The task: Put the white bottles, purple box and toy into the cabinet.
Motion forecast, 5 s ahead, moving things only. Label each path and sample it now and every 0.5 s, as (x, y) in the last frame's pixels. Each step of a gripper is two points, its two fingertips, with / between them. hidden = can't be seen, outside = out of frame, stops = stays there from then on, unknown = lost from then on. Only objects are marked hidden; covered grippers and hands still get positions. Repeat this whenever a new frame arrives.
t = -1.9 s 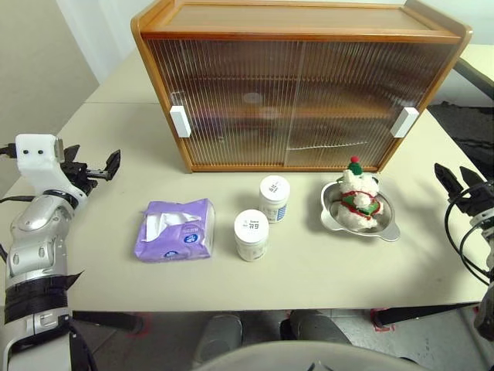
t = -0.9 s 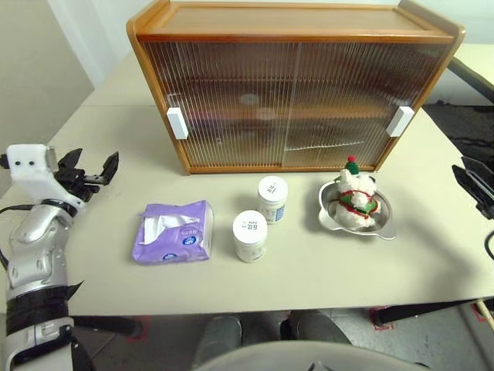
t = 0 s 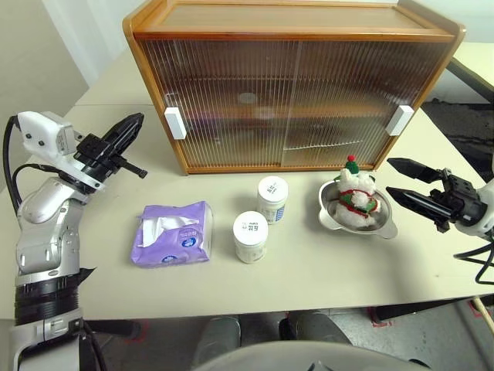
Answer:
ribbed glass sliding door with white handle: (228, 105) (228, 105) (228, 105) (235, 105) (251, 104) (267, 103) (280, 102) (289, 101) (303, 100) (319, 100) (318, 99)
left gripper: (140, 114)/(144, 115) (149, 121)/(153, 122) (157, 124)/(161, 127) (171, 120)/(174, 122) (189, 113)/(192, 116) (205, 111)/(208, 113) (219, 112)/(222, 114) (228, 113)/(232, 116) (242, 115)/(246, 117) (255, 116)/(261, 121) (239, 126)/(251, 144)
right gripper: (387, 159)/(386, 187) (381, 165)/(381, 198) (380, 161)/(379, 195) (380, 158)/(378, 192) (377, 158)/(375, 193) (378, 160)/(375, 194) (386, 167)/(384, 201) (391, 175)/(390, 209) (390, 180)/(389, 214) (389, 177)/(387, 211) (385, 171)/(384, 206)

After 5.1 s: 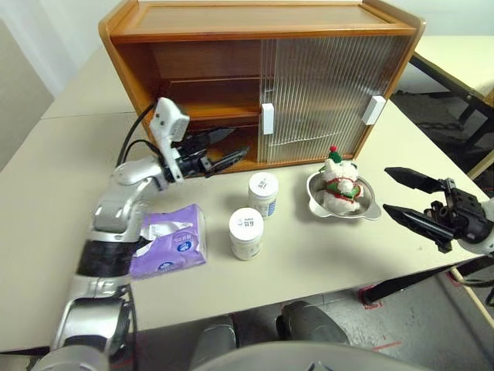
ribbed glass sliding door with white handle: (318, 99) (323, 101) (327, 103) (325, 104) (330, 104) (334, 104) stops
purple tissue pack: (173, 233) (173, 233) (173, 233) (174, 223) (181, 175) (188, 127) (215, 88) (227, 77) (237, 80) (239, 84) (244, 84)
left gripper: (235, 128)/(249, 148) (195, 180)/(210, 195) (157, 236)/(169, 240) (155, 234)/(160, 224) (165, 193)/(165, 181) (174, 151)/(171, 138) (201, 116)/(197, 100) (216, 96)/(209, 82) (223, 87)/(217, 72) (218, 87)/(220, 70) (235, 111)/(242, 107)
right gripper: (384, 169)/(383, 205) (374, 166)/(374, 201) (366, 167)/(367, 201) (364, 170)/(366, 203) (363, 164)/(366, 196) (363, 158)/(366, 190) (361, 160)/(364, 192) (360, 162)/(363, 194) (360, 167)/(362, 200) (358, 170)/(360, 202) (356, 170)/(357, 203)

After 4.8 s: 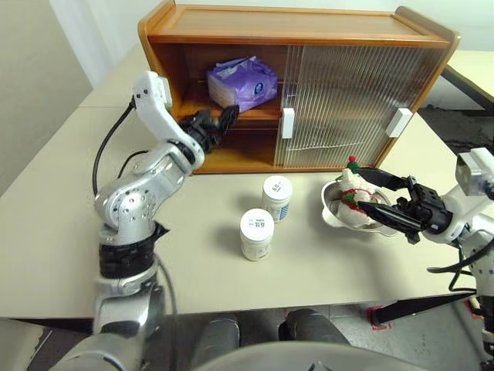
purple tissue pack: (242, 84) (247, 83) (239, 80) (230, 78) (225, 77) stops
white bottle: (251, 236) (251, 236) (251, 236) (251, 236) (251, 236) (253, 237) (254, 238) (254, 239) (248, 237) (217, 187) (221, 157)
left gripper: (228, 114)/(237, 106) (244, 106)/(249, 107) (235, 113)/(247, 122) (226, 120)/(245, 137) (215, 149)/(235, 179) (231, 178)/(246, 214) (246, 207)/(257, 249) (257, 223)/(266, 267) (257, 225)/(264, 262) (221, 180)/(237, 202) (215, 155)/(239, 169)
right gripper: (357, 169)/(357, 202) (354, 171)/(357, 203) (356, 171)/(359, 204) (358, 172)/(360, 205) (360, 176)/(362, 210) (355, 176)/(357, 211) (350, 176)/(353, 212) (349, 177)/(352, 212) (354, 179)/(358, 214) stops

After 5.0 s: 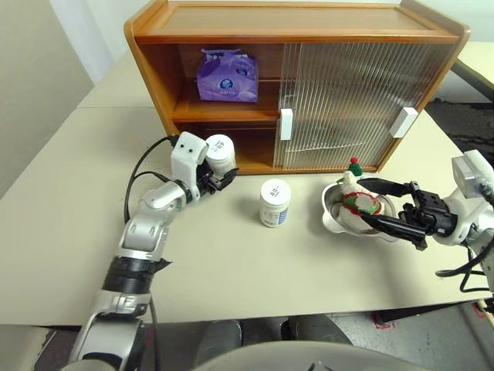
white bottle: (221, 157) (228, 146) (232, 141) (230, 138) (230, 139) (231, 140) (233, 140) (235, 140) (239, 140) (240, 139) (242, 138)
left gripper: (215, 155)/(239, 169) (219, 147)/(243, 156) (221, 143)/(245, 151) (220, 139)/(245, 145) (220, 140)/(245, 147) (219, 141)/(246, 148) (216, 144)/(247, 152) (215, 154)/(238, 159) (216, 152)/(224, 154) (216, 146)/(220, 147) (220, 142)/(224, 144)
right gripper: (357, 181)/(360, 216) (355, 179)/(359, 215) (355, 179)/(358, 214) (354, 177)/(356, 213) (354, 177)/(355, 212) stops

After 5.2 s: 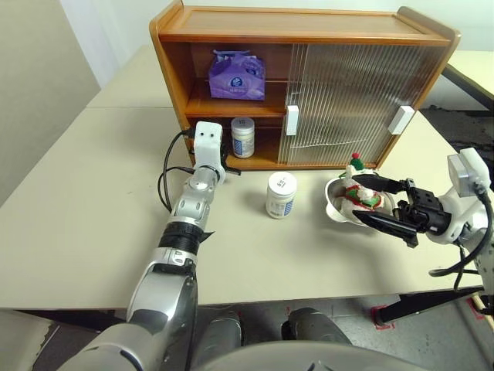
white bottle: (243, 138) (255, 134) (262, 134) stops
white bottle: (273, 199) (273, 199) (273, 199) (273, 199) (273, 199) (273, 199) (274, 198) (262, 189) (231, 150) (231, 143) (229, 138)
left gripper: (223, 141)/(227, 143) (239, 135)/(243, 138) (244, 134)/(249, 137) (243, 157)/(251, 169) (241, 185)/(254, 208) (261, 196)/(274, 224) (275, 196)/(287, 217) (263, 186)/(276, 204) (223, 149)/(246, 158) (221, 143)/(244, 150) (217, 139)/(244, 148)

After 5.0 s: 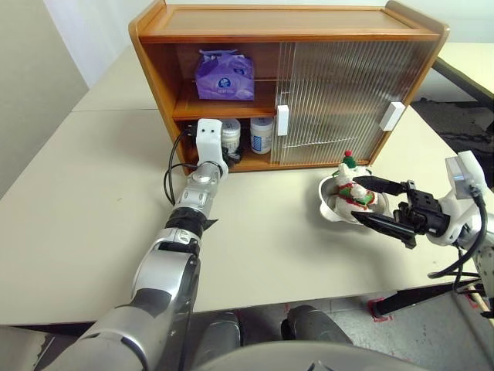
ribbed glass sliding door with white handle: (334, 104) (334, 104) (334, 104) (334, 104) (332, 104) (326, 103) (324, 103) (332, 104) (333, 104) (332, 104) (326, 104)
left gripper: (217, 139)/(244, 148) (238, 142)/(260, 148) (269, 145)/(278, 148) (292, 142)/(296, 144) (294, 123)/(298, 125) (282, 114)/(286, 116) (256, 112)/(260, 114) (279, 107)/(283, 109) (294, 118)/(298, 121) (293, 114)/(297, 117) (283, 115)/(286, 118)

